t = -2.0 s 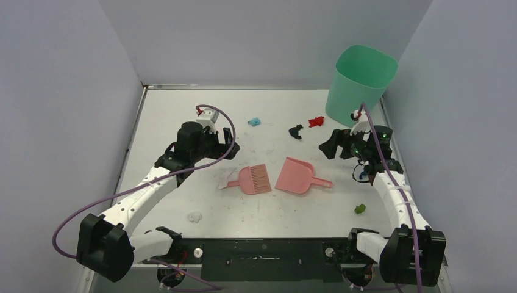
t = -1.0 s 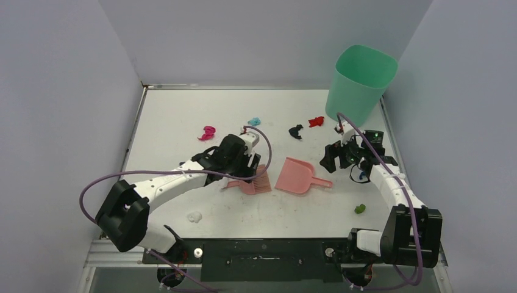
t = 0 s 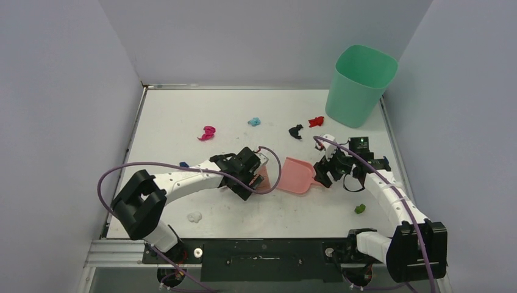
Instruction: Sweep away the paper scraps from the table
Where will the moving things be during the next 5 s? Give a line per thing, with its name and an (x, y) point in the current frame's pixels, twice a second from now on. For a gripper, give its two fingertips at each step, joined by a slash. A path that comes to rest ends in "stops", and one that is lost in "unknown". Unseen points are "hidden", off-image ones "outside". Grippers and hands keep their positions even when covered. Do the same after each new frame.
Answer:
pink hand brush: (251, 180) (252, 180) (254, 181) (257, 182) (259, 183) (260, 183) (260, 184) (261, 182) (263, 176) (268, 171) (264, 167)
robot's left gripper: (233, 183)/(246, 194) (228, 179)/(242, 189) (229, 181)/(243, 191) (239, 191)/(249, 200) (237, 182)/(253, 193) (238, 191)/(248, 198) (243, 195)/(248, 198) (242, 194)/(246, 197) (254, 182)/(258, 183) (256, 181)/(260, 182) (254, 175)/(258, 176)
robot's right gripper: (315, 178)/(326, 163) (315, 176)/(326, 160) (315, 176)/(326, 160) (315, 176)/(326, 160) (315, 177)/(326, 160) (315, 177)/(326, 160) (315, 177)/(326, 160) (314, 177)/(325, 161) (308, 170)/(321, 155) (297, 180)/(302, 158) (287, 184)/(284, 164)

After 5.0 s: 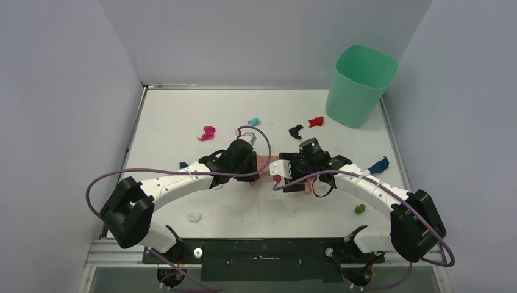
pink hand brush: (264, 167) (262, 167) (257, 169) (259, 176) (263, 192) (266, 202) (268, 204) stops
robot's left gripper: (254, 176)/(258, 176) (253, 174)/(257, 174) (250, 167)/(255, 167) (238, 152)/(252, 161) (248, 180)/(254, 189) (253, 189)/(255, 193) (256, 192)/(257, 195) (258, 192)/(260, 197) (260, 196)/(260, 198) (258, 196)/(259, 199) (255, 199)/(256, 201)
robot's right gripper: (287, 184)/(284, 164) (275, 173)/(274, 156) (268, 172)/(268, 168) (264, 177)/(263, 173) (269, 194)/(268, 191) (270, 197)/(269, 195) stops

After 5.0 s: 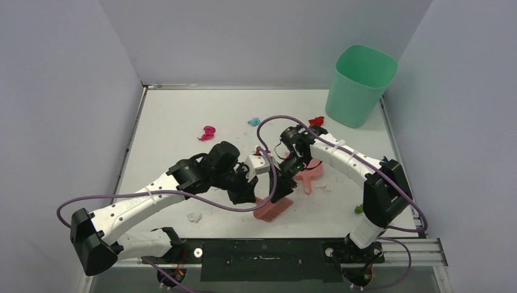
pink hand brush: (270, 206) (247, 186) (233, 176) (233, 174) (233, 174) (233, 174) (233, 174) (256, 170) (310, 161) (364, 162) (371, 169)
pink dustpan: (306, 169) (305, 168) (305, 168) (304, 168) (300, 167) (299, 167) (297, 168) (312, 148) (357, 102) (362, 94) (357, 104)
robot's left gripper: (255, 198)/(256, 200) (235, 185)/(237, 187) (225, 176)/(227, 177) (226, 175)/(228, 176) (226, 175)/(228, 176) (226, 175)/(228, 176) (226, 175)/(228, 176) (229, 173)/(231, 174) (287, 162)/(288, 162) (363, 161)/(365, 160) (358, 168)/(360, 167)
robot's right gripper: (271, 201)/(269, 198) (290, 182)/(296, 164) (299, 189)/(310, 174) (307, 184)/(315, 175) (305, 182)/(318, 170) (310, 186)/(321, 174) (313, 188)/(318, 181) (321, 164)/(325, 159) (374, 128)/(381, 125) (370, 131)/(377, 128) (368, 140)/(375, 136)

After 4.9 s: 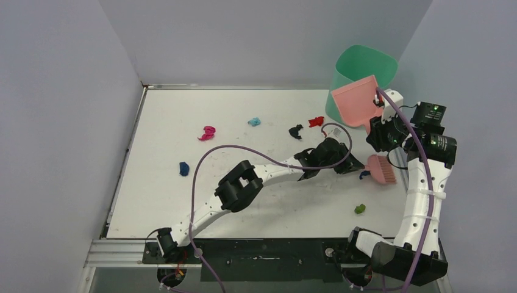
pink hand brush: (377, 169) (346, 171) (289, 176) (258, 157) (222, 147) (213, 150) (211, 154) (209, 159) (205, 162) (213, 171) (255, 169)
pink dustpan: (358, 102) (353, 112) (346, 129) (317, 182) (311, 191) (308, 191) (308, 191) (308, 191) (308, 183) (304, 182) (295, 178)
long dark blue paper scrap: (376, 168) (348, 168) (293, 172) (263, 169) (263, 169) (263, 169) (263, 169) (263, 169) (263, 169) (263, 169) (288, 168)
thin white paper strip: hidden hidden (225, 180) (225, 180) (225, 180) (225, 180) (225, 180) (225, 180) (225, 180) (225, 180) (262, 178)
small white paper scrap: (323, 188) (323, 188) (290, 191) (270, 188) stops
robot's left gripper: (362, 167)/(363, 166) (333, 167)/(334, 166) (275, 169)/(277, 168) (249, 149)/(251, 150) (221, 137)/(223, 138) (216, 141)/(218, 142) (213, 150)/(215, 151) (213, 152)/(215, 153) (207, 152)/(210, 153) (216, 161)/(219, 162) (259, 158)/(261, 159)
robot's right gripper: (368, 138)/(375, 135) (365, 146)/(372, 142) (364, 160)/(369, 155) (346, 197)/(348, 190) (338, 200)/(339, 193) (340, 202)/(344, 188) (343, 215)/(343, 197) (340, 210)/(340, 195) (338, 195)/(339, 188) (335, 194)/(336, 188) (324, 190)/(325, 185)

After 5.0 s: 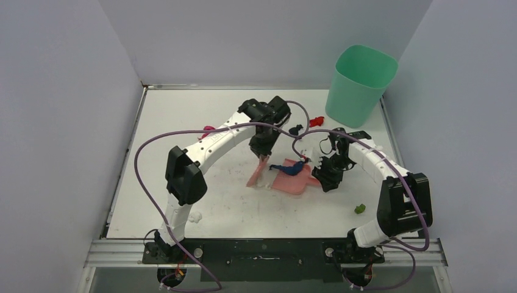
pink hand brush: (258, 169) (225, 165) (191, 161) hidden (204, 170) (241, 169) (248, 163) (224, 157) (193, 185) (208, 203) (241, 187)
pink dustpan: (294, 178) (292, 182) (290, 186) (286, 184) (281, 179) (271, 182) (269, 183) (268, 178) (271, 198) (264, 209) (260, 208)
long dark blue paper scrap: (291, 168) (286, 174) (281, 179) (276, 179) (273, 175) (274, 182) (275, 185) (274, 181) (277, 199) (269, 210) (265, 209)
small dark blue paper scrap: hidden hidden (184, 168) hidden hidden (265, 179) (267, 179) (266, 176) (269, 197) (262, 207) (258, 206)
crumpled white paper ball: (195, 217) (195, 217) (195, 217) (195, 217) (195, 217) (195, 217) (195, 217) (195, 217) (195, 217) (211, 218) (243, 214)
thin white paper strip: (266, 178) (268, 177) (270, 177) (267, 175) (264, 172) (270, 177) (272, 177) (270, 172) (271, 191) (262, 202) (259, 202)
small white paper scrap: (268, 185) (269, 184) (270, 183) (266, 181) (261, 179) (266, 184) (267, 184) (265, 178) (267, 198) (259, 210) (256, 209)
robot's left gripper: (261, 157)/(263, 158) (269, 153)/(271, 154) (204, 145)/(207, 145) (180, 153)/(182, 154) (211, 161)/(213, 162) (244, 161)/(246, 162) (247, 159)/(249, 160) (220, 151)/(222, 152) (195, 174)/(197, 174) (205, 194)/(208, 195) (241, 180)/(243, 181)
robot's right gripper: (324, 190)/(325, 185) (327, 195)/(327, 189) (324, 196)/(324, 190) (316, 194)/(317, 188) (312, 190)/(313, 185) (302, 194)/(302, 188) (300, 194)/(301, 188) (299, 190)/(300, 184) (304, 202)/(304, 196) (298, 212)/(297, 206) (295, 211)/(294, 204)

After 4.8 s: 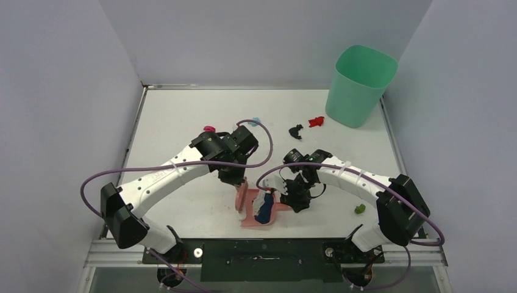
pink hand brush: (240, 193) (243, 173) (211, 160) (201, 166) (202, 193) (236, 193) (224, 171) (213, 161) (206, 157) stops
pink dustpan: (261, 208) (259, 208) (258, 204) (258, 185) (265, 205) (259, 213) (265, 199) (272, 175) (290, 144) (284, 167) (279, 183)
long dark blue paper scrap: (266, 209) (264, 210) (262, 206) (262, 187) (269, 206) (262, 214) (268, 200) (276, 176) (266, 151) stops
small dark blue paper scrap: (258, 206) (257, 206) (255, 202) (254, 182) (261, 202) (255, 210) (261, 196) (268, 173) (265, 148) stops
crumpled white paper ball: (242, 214) (244, 214) (237, 214) (223, 213) (223, 213) (243, 216) (249, 205) (257, 183) (260, 167) (250, 168) (245, 169)
thin white paper strip: (259, 202) (258, 202) (255, 198) (257, 179) (262, 199) (254, 208) (262, 193) (270, 168) (264, 161) (254, 151) (249, 145)
small white paper scrap: (256, 209) (254, 209) (252, 205) (253, 186) (259, 207) (252, 213) (258, 199) (266, 175) (261, 164) (252, 157) (247, 154)
robot's left gripper: (236, 184)/(239, 185) (236, 169)/(238, 169) (203, 158)/(206, 158) (197, 163)/(200, 163) (199, 184)/(202, 185) (229, 188)/(231, 188) (224, 162)/(226, 162) (206, 164)/(208, 165) (198, 161)/(200, 161) stops
robot's right gripper: (295, 211)/(294, 204) (294, 213)/(293, 207) (291, 209)/(291, 202) (291, 197)/(291, 190) (299, 208)/(298, 201) (293, 214)/(291, 208) (295, 202)/(295, 195) (300, 181)/(302, 175) (311, 144)/(313, 138) (311, 172)/(313, 167) (322, 193)/(324, 181)

